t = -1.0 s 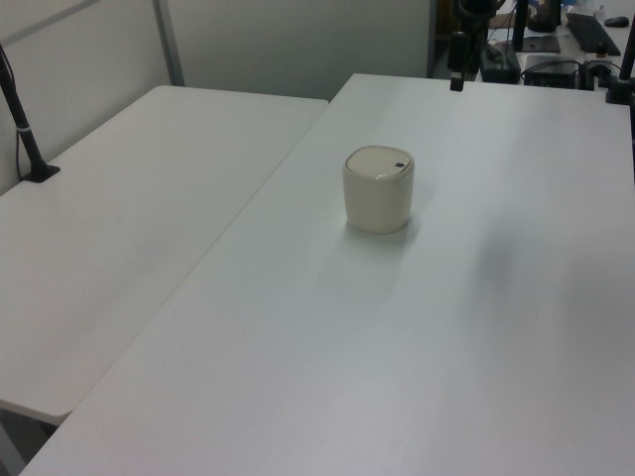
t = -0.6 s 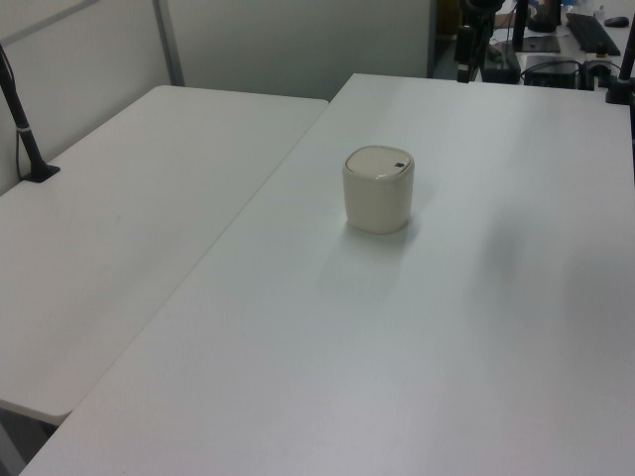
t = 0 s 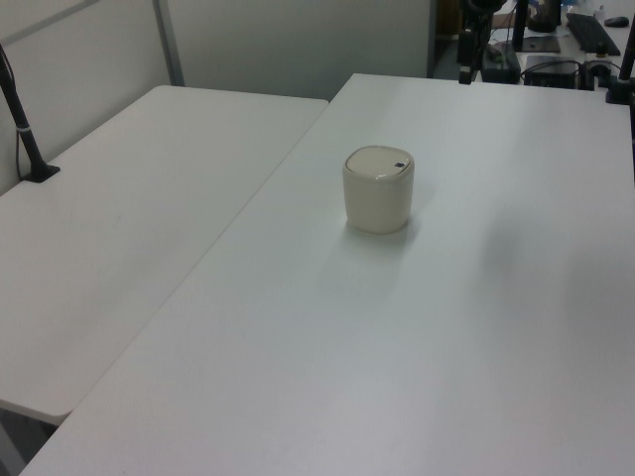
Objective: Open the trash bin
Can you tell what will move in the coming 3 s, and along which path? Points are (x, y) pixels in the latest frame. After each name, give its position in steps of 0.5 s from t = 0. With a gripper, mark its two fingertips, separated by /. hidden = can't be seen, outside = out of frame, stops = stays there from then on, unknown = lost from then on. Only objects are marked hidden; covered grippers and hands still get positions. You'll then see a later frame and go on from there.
gripper: (475, 70)/(465, 84) (425, 99)/(424, 99) (370, 133)/(370, 133) (370, 146)/(370, 146) (387, 166)/(386, 166) (389, 164)/(389, 164) (443, 112)/(442, 115)

